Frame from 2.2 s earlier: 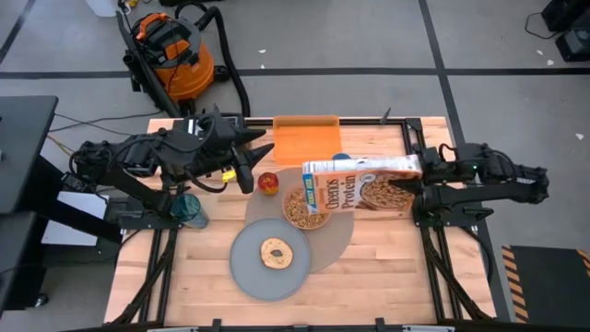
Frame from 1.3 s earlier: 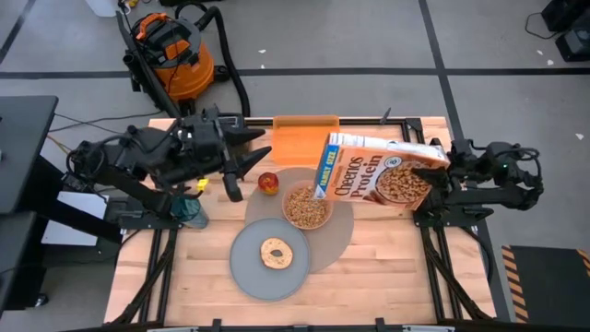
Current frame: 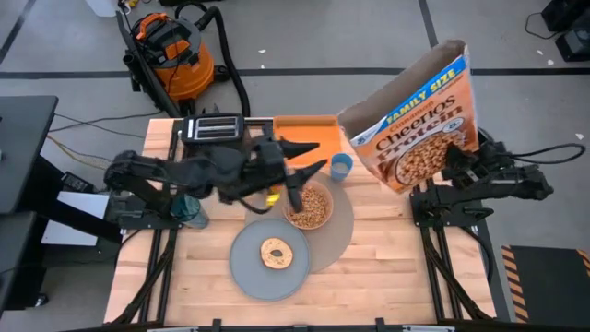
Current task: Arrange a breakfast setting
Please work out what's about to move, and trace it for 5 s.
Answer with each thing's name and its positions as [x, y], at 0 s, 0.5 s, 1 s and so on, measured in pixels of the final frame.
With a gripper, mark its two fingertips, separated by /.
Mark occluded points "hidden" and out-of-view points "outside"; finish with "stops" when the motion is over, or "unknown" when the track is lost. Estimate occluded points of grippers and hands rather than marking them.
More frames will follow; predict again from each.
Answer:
orange Cheerios cereal box: [414, 120] [405, 121] [397, 121] [388, 122] [374, 119] [360, 123] [352, 155] [356, 172] [356, 168] [375, 133] [402, 108]
robot's left gripper: [318, 144]/[326, 159] [342, 157]/[348, 174] [351, 159]/[357, 185] [351, 155]/[357, 181] [348, 144]/[353, 156] [327, 143]/[327, 144] [328, 170]/[328, 171] [328, 179]/[328, 179] [318, 165]/[321, 175] [273, 151]/[281, 168] [273, 155]/[282, 171]
robot's right gripper: [447, 143]/[435, 130] [431, 145]/[419, 132] [426, 147]/[415, 134] [419, 142]/[410, 129] [408, 148]/[401, 133] [384, 158]/[377, 135] [378, 167]/[369, 141] [365, 168]/[359, 153] [361, 159]/[361, 158] [384, 119]/[384, 119] [411, 108]/[411, 108]

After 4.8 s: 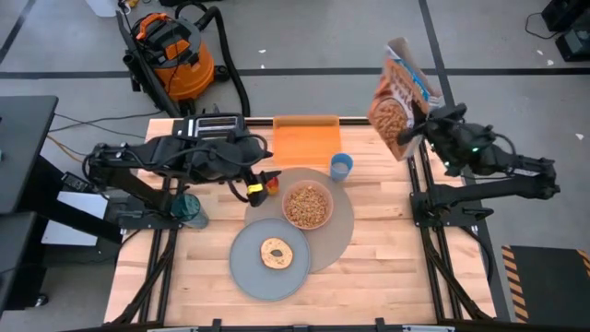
orange Cheerios cereal box: [403, 101] [402, 116] [401, 118] [401, 120] [400, 122] stops
robot's left gripper: [272, 154]/[280, 171] [273, 156]/[282, 171] [273, 159]/[282, 174] [273, 160]/[282, 175] [273, 160]/[282, 175] [273, 160]/[282, 175] [273, 160]/[282, 175] [274, 161]/[282, 177] [237, 198]/[242, 215] [194, 219]/[192, 237] [178, 210]/[171, 226]
robot's right gripper: [409, 101]/[410, 101] [409, 117]/[409, 117] [405, 118]/[408, 118] [397, 115]/[412, 113] [396, 108]/[417, 104] [402, 99]/[424, 96] [409, 87]/[432, 84] [374, 111]/[389, 93] [328, 138]/[338, 114] [308, 155]/[318, 131] [290, 166]/[303, 146]

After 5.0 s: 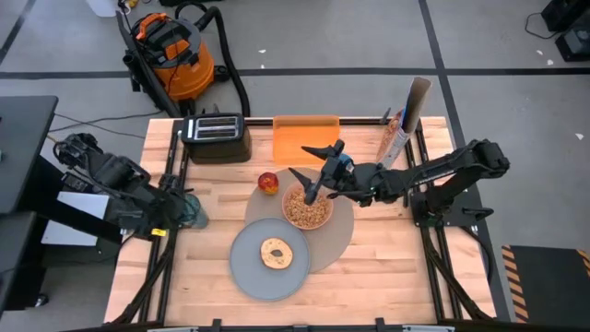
metal spoon: [187, 210] [187, 210] hidden hidden [185, 204] [185, 202] [179, 198] [174, 194] [185, 192] [243, 194] [261, 198]
robot's left gripper: [178, 210]/[171, 226] [177, 213]/[174, 223] [176, 217]/[175, 219] [176, 217]/[176, 218] [178, 213]/[178, 214] [176, 212]/[176, 213] [174, 211]/[174, 212] [167, 205]/[167, 206] [169, 190]/[169, 192] [221, 203]/[221, 204] [258, 214]/[257, 215]
robot's right gripper: [290, 166]/[302, 146] [284, 158]/[296, 139] [284, 155]/[296, 137] [283, 157]/[294, 141] [281, 164]/[291, 148] [277, 179]/[285, 162] [276, 182]/[283, 164] [277, 186]/[284, 167] [272, 194]/[279, 175] [276, 216]/[276, 195] [289, 218]/[287, 199]

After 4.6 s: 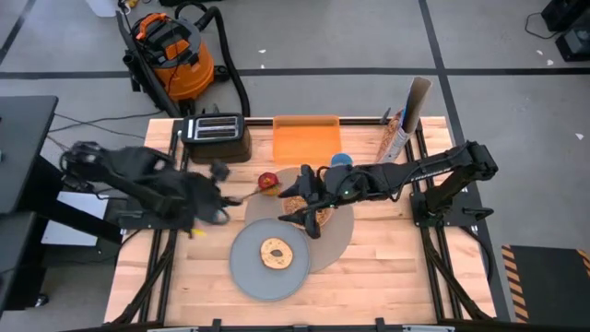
metal spoon: [251, 195] [263, 199] [275, 203] [288, 207] [290, 206] [291, 205] [300, 202] [332, 200] [346, 221] stops
robot's left gripper: [228, 203]/[227, 204] [260, 216]/[259, 217] [267, 216]/[267, 217] [269, 213]/[268, 213] [270, 209]/[269, 209] [272, 209]/[270, 210] [272, 198]/[265, 204] [240, 163]/[243, 179] [233, 155]/[240, 170] [236, 170]/[241, 185] [236, 173]/[241, 189]
robot's right gripper: [278, 217]/[278, 196] [291, 218]/[288, 200] [294, 216]/[291, 204] [288, 210]/[285, 198] [289, 206]/[288, 199] [289, 204]/[289, 203] [292, 199]/[291, 198] [327, 195]/[328, 195] [350, 219]/[351, 219] [345, 225]/[346, 225] [343, 225]/[345, 225]

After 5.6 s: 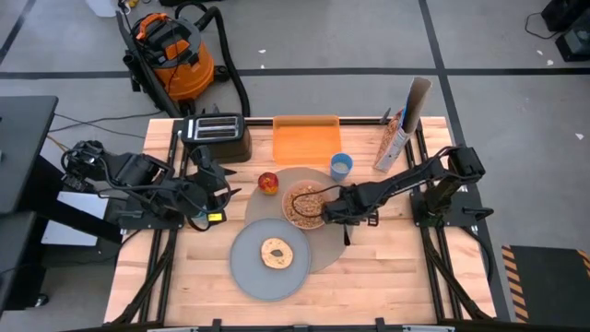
robot's left gripper: [237, 173]/[241, 189] [237, 173]/[241, 189] [237, 173]/[241, 189] [238, 174]/[242, 189] [245, 177]/[250, 192] [257, 196]/[258, 212] [245, 207]/[243, 222] [228, 232]/[225, 244] [208, 241]/[207, 252] [211, 237]/[211, 248] [209, 230]/[209, 243]
robot's right gripper: [343, 220]/[345, 220] [342, 222]/[344, 222] [340, 219]/[346, 219] [332, 207]/[337, 204] [324, 210]/[324, 206] [318, 212]/[318, 212] [325, 209]/[325, 209] [325, 210]/[325, 210] [324, 205]/[324, 205] stops

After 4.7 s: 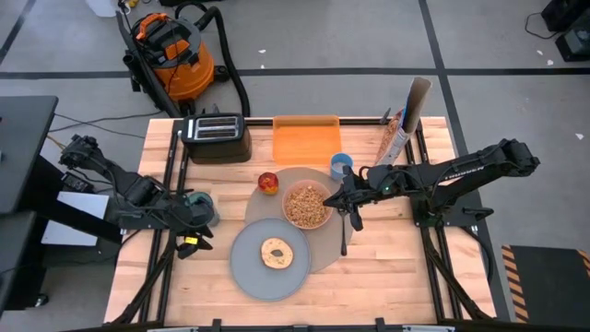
translucent teal cup: [202, 209] [203, 209] [203, 208] [204, 202] [204, 194] [204, 190] stops
robot's left gripper: [213, 238]/[212, 249] [205, 233]/[204, 247] [202, 225]/[203, 238] [207, 213]/[209, 227] [207, 204]/[210, 217] [208, 192]/[212, 204] [214, 194]/[219, 207] [229, 198]/[234, 211] [243, 214]/[239, 229] [228, 210]/[222, 223] [225, 209]/[218, 221]
robot's right gripper: [323, 204]/[323, 204] [323, 205]/[323, 204] [323, 203]/[323, 202] [323, 203]/[323, 202] [323, 203]/[323, 203] [323, 204]/[323, 203] [323, 204]/[323, 203] [323, 203]/[323, 203] [317, 188]/[317, 188] [346, 175]/[346, 174] [352, 173]/[352, 173]

